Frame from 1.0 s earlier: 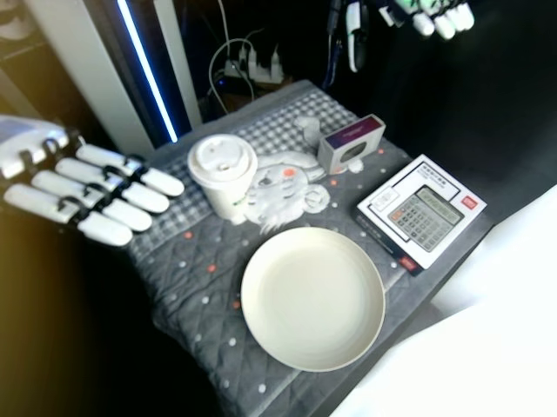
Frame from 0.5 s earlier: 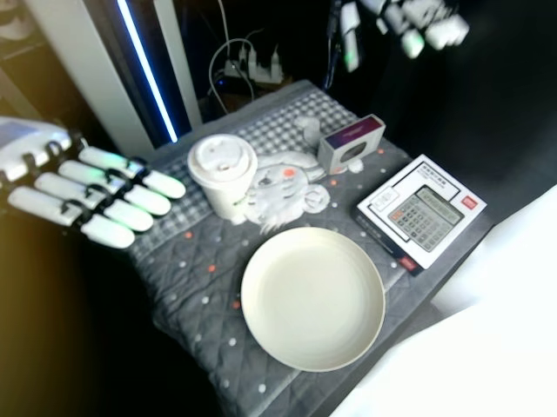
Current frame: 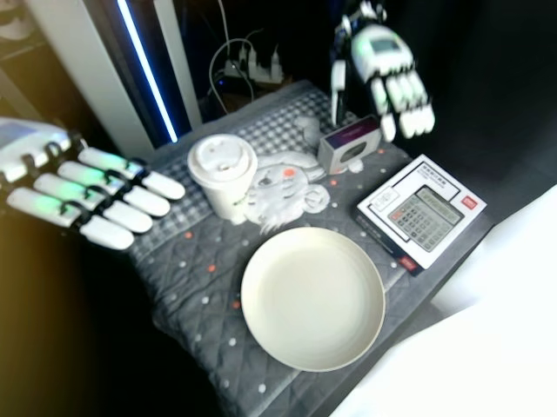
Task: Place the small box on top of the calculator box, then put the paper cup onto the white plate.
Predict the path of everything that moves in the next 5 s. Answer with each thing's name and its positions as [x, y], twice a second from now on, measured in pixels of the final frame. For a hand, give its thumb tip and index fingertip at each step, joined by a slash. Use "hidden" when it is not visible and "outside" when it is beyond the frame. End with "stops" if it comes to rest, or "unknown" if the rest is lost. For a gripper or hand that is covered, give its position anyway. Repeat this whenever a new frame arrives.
small white and purple box: [352, 144] [364, 121] [397, 144] [417, 172] [420, 183] stops
white paper cup with lid: [225, 176] [225, 176] [225, 176] [225, 176] [225, 176] [225, 176] [225, 176] [225, 176] [223, 180] [217, 197] hidden
left robot hand: [94, 190]/[183, 193] [96, 190]/[185, 192] [97, 196]/[184, 199] [101, 195]/[185, 198] [106, 187]/[190, 187] [126, 169]/[205, 130] [163, 202]/[218, 142] [193, 182]/[248, 127] [216, 178]/[270, 133] [206, 192]/[257, 156] [219, 206]/[274, 179]
right robot hand: [336, 122]/[389, 139] [350, 107]/[385, 118] [381, 131]/[416, 146] [386, 148]/[450, 166] [366, 142]/[471, 160] [368, 99]/[439, 91] [372, 102]/[446, 94] [375, 101]/[451, 93] [378, 100]/[452, 92] [381, 100]/[452, 93] [378, 103]/[448, 98]

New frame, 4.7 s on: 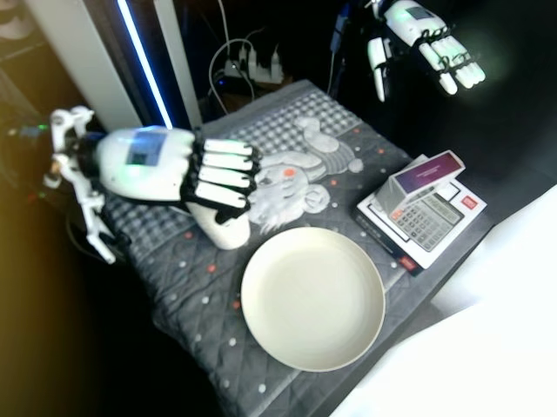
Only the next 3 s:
white paper cup with lid: [215, 203] hidden hidden hidden [308, 242] hidden [301, 242]
left robot hand: [202, 198]/[252, 165] [231, 211]/[288, 189] [260, 225]/[324, 212] [280, 232]/[360, 238] [291, 233]/[379, 240] [260, 197]/[349, 169] [218, 148]/[309, 91]
right robot hand: [382, 100]/[453, 93] [376, 105]/[445, 102] [369, 109]/[437, 110] [368, 111]/[435, 112] [368, 111]/[434, 112] [369, 103]/[434, 101] [370, 91]/[435, 84]

